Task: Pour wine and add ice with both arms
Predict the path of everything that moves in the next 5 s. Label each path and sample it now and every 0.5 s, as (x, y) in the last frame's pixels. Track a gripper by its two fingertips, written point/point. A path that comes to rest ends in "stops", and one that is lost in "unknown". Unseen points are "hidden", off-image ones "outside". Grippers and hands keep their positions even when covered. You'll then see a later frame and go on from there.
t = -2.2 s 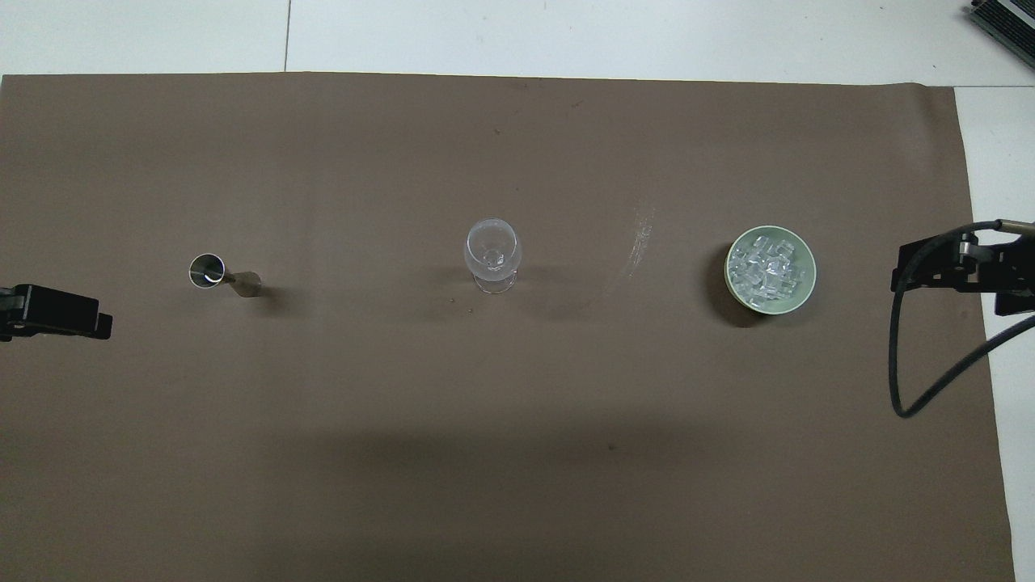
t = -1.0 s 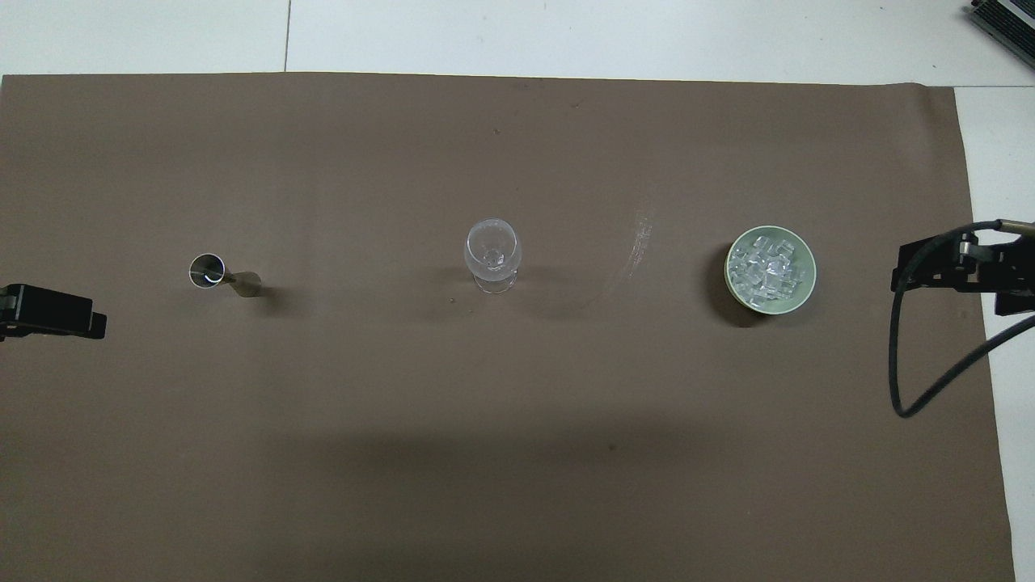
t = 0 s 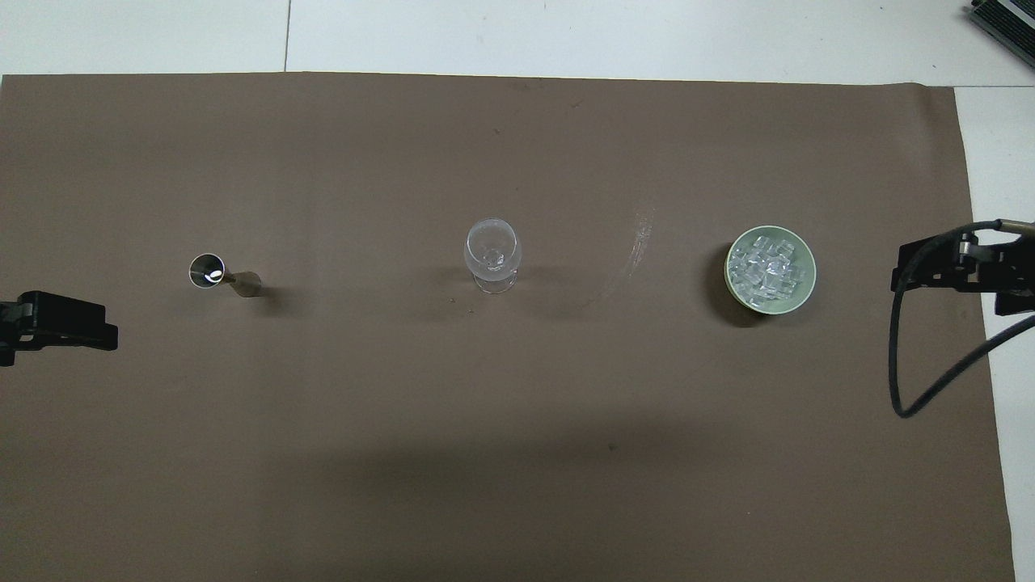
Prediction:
robot's left gripper: (108, 338)/(12, 352) (166, 334)/(76, 378) (170, 322)/(89, 380) (166, 309)/(93, 376) (126, 278)/(84, 356) (159, 254)/(127, 328) (161, 240)/(140, 309) (154, 229)/(145, 295) (168, 233)/(165, 293) (188, 237)/(186, 295) (199, 235)/(197, 292)

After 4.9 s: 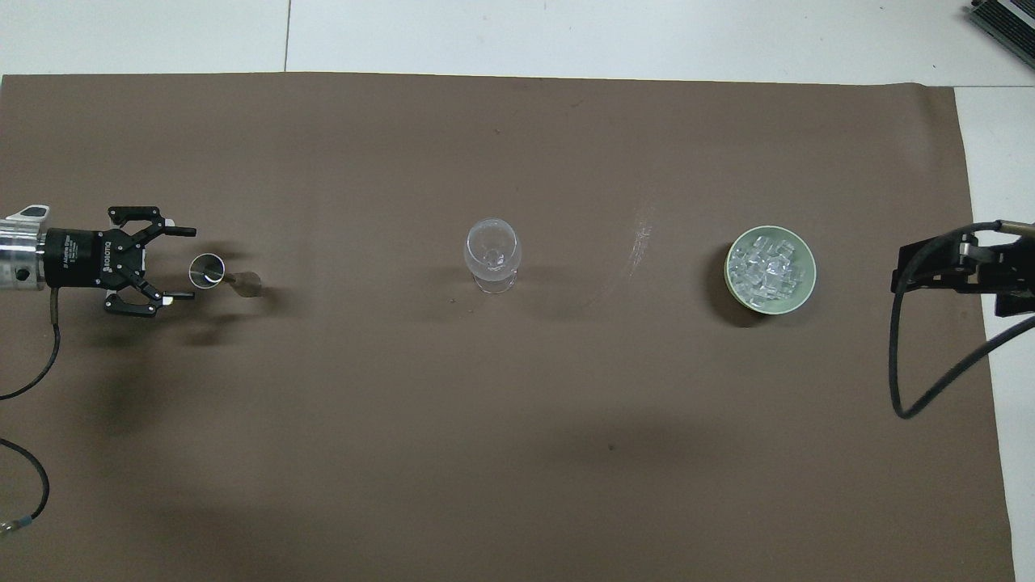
metal jigger: (225, 275) (225, 275) (225, 275) (225, 275) (225, 275) (223, 280) (225, 282) (226, 275) (234, 247) (259, 221) (297, 201)
robot's left gripper: (194, 233)/(193, 291) (214, 239)/(212, 296) (226, 245)/(224, 303) (232, 255)/(230, 309) (238, 263)/(236, 302) (240, 270)/(239, 295) (241, 275)/(240, 290) (240, 271)/(240, 286) (247, 245)/(247, 260) (268, 217)/(269, 233) (308, 198)/(310, 215)

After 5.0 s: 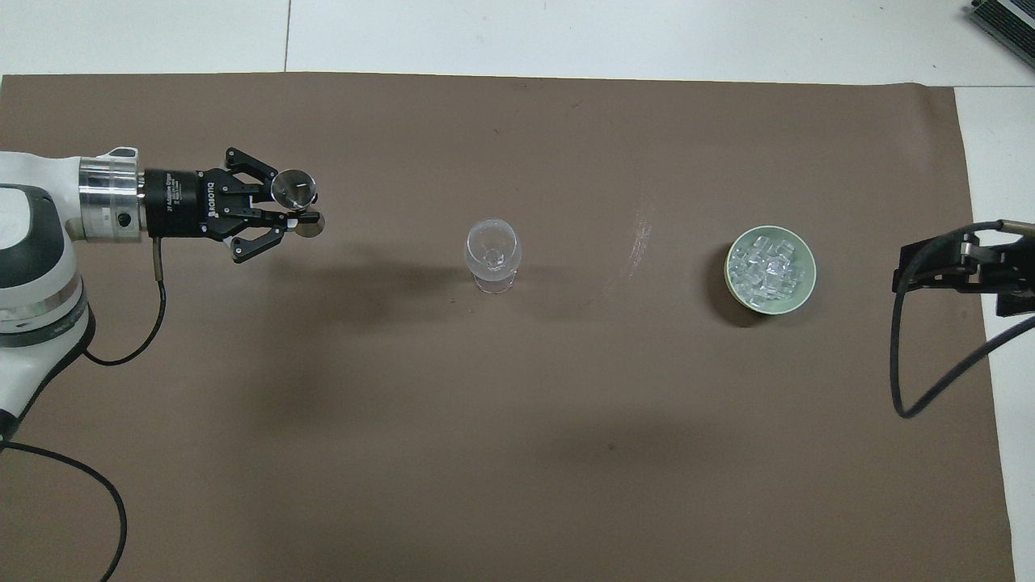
metal jigger: (299, 200) (344, 195) (399, 194) (433, 202) (452, 214) (453, 215) (459, 220) (456, 225) (461, 226) stops
robot's left gripper: (311, 198)/(312, 214) (354, 188)/(357, 204) (410, 190)/(413, 207) (450, 202)/(452, 219) (461, 208)/(462, 226) (456, 203)/(455, 221) (465, 207)/(463, 225) stops

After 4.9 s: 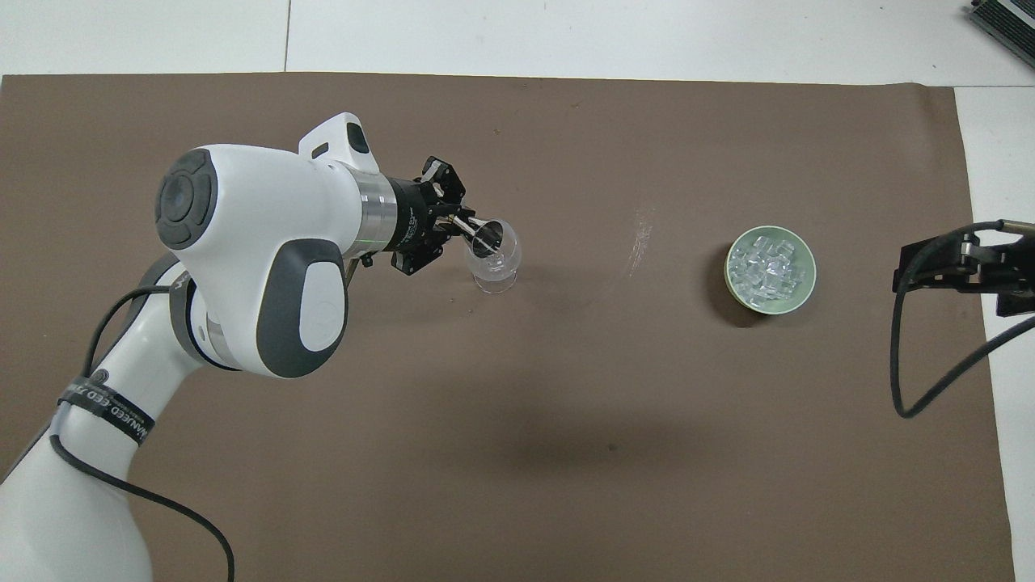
robot's left gripper: (469, 209)/(463, 225) (465, 209)/(459, 225) (466, 208)/(459, 224) (463, 204)/(456, 220) (457, 200)/(450, 216) (455, 195)/(449, 210) (459, 190)/(452, 205) stops

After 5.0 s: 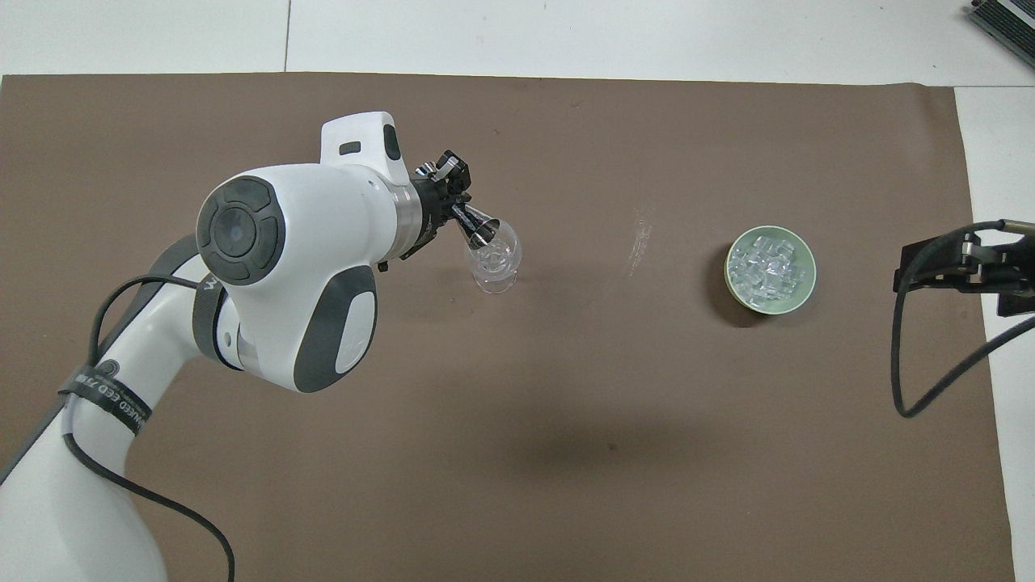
robot's left gripper: (464, 193)/(455, 206) (467, 195)/(458, 208) (468, 196)/(458, 208) (467, 195)/(456, 208) (468, 195)/(457, 207) (465, 193)/(454, 205) (469, 195)/(457, 206) (468, 194)/(455, 205) (469, 194)/(457, 205) (474, 201)/(465, 214) (437, 199)/(434, 216)
robot's right gripper: (998, 303)/(901, 282) (998, 303)/(901, 281) (998, 300)/(902, 278) (998, 298)/(902, 276) (999, 296)/(902, 274) (999, 296)/(902, 274) (999, 296)/(902, 274) (1003, 296)/(907, 273) (1022, 295)/(927, 270) (1021, 272)/(927, 246) (1009, 269)/(916, 245)

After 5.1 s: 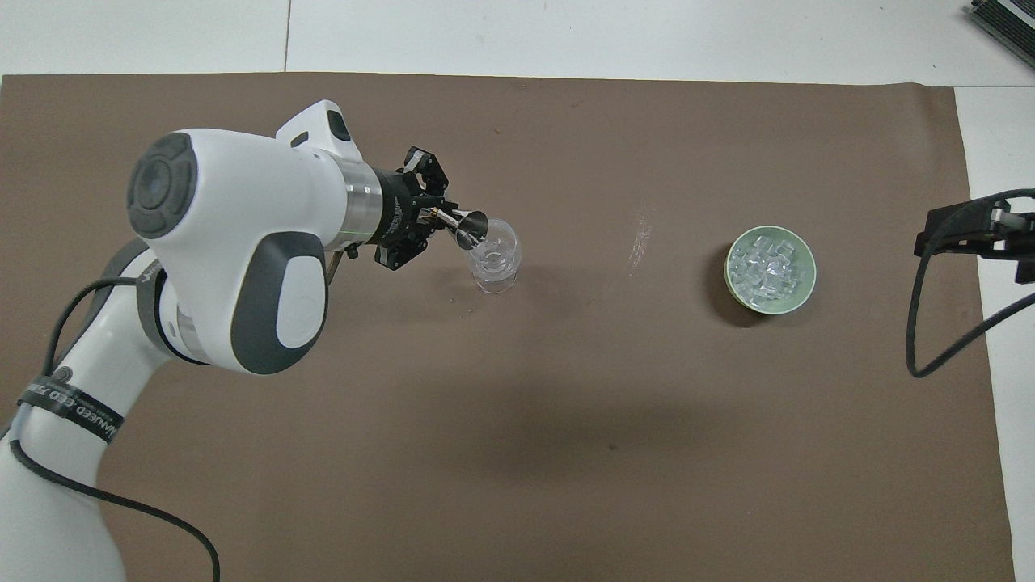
metal jigger: (453, 220) (404, 208) (318, 195) (276, 192) (216, 209) (216, 233) (224, 243) (229, 255) stops
robot's left gripper: (424, 198)/(421, 215) (361, 196)/(361, 213) (323, 193)/(326, 209) (260, 191)/(265, 205) (219, 203)/(225, 216) (232, 230)/(238, 242) (242, 240)/(247, 252) (245, 249)/(250, 262) stops
robot's right gripper: (1001, 264)/(909, 242) (931, 240)/(852, 225) (884, 252)/(814, 240) (868, 253)/(803, 246) (835, 256)/(774, 251) (806, 260)/(755, 257) (792, 264)/(751, 261) (778, 262)/(765, 261) (798, 235)/(783, 234) (826, 223)/(810, 221) (860, 229)/(842, 227)

